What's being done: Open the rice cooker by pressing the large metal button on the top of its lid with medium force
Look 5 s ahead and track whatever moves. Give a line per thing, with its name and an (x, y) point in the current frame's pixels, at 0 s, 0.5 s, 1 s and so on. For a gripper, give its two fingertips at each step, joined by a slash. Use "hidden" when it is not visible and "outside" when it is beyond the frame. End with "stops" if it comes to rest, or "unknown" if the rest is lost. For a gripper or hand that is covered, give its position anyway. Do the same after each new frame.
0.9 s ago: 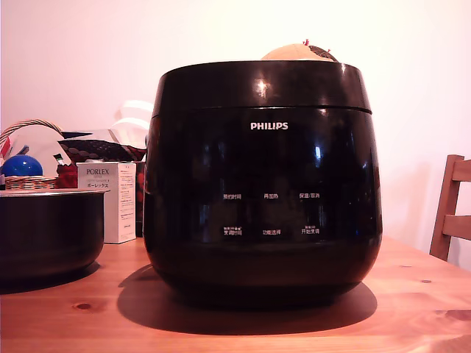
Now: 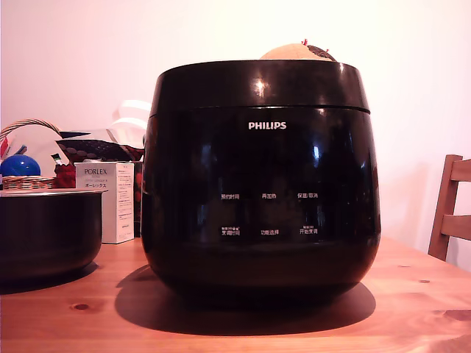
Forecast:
black robot gripper: outside outside outside (279, 56)/(276, 57) (274, 62)/(271, 63) (271, 65)/(268, 66) (271, 65)/(268, 66) (287, 65)/(284, 65) (287, 60)/(284, 61) (284, 57)/(281, 58) (273, 59)/(270, 60)

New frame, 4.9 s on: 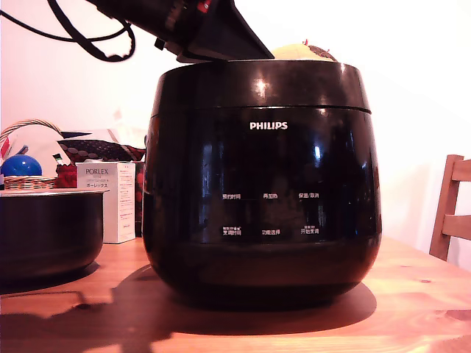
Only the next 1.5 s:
black robot gripper: (274, 58)/(271, 59) (269, 64)/(266, 65) stops

